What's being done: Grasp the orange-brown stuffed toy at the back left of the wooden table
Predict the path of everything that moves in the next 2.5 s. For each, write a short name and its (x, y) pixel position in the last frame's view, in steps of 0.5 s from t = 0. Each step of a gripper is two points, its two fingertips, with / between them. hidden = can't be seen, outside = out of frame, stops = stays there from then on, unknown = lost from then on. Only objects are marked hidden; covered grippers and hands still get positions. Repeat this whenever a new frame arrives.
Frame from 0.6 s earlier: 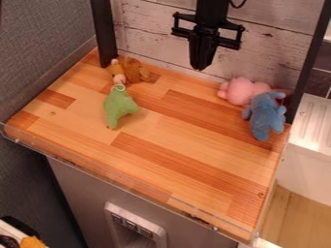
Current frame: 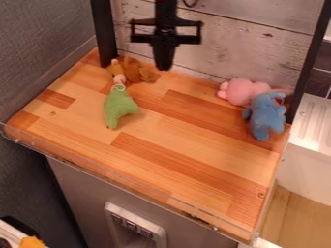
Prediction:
black robot gripper: (161, 69)/(167, 69) (130, 68)/(140, 65) (118, 60)/(144, 53) (118, 66)/(146, 57) (127, 80)/(147, 73) (133, 91)/(147, 85)

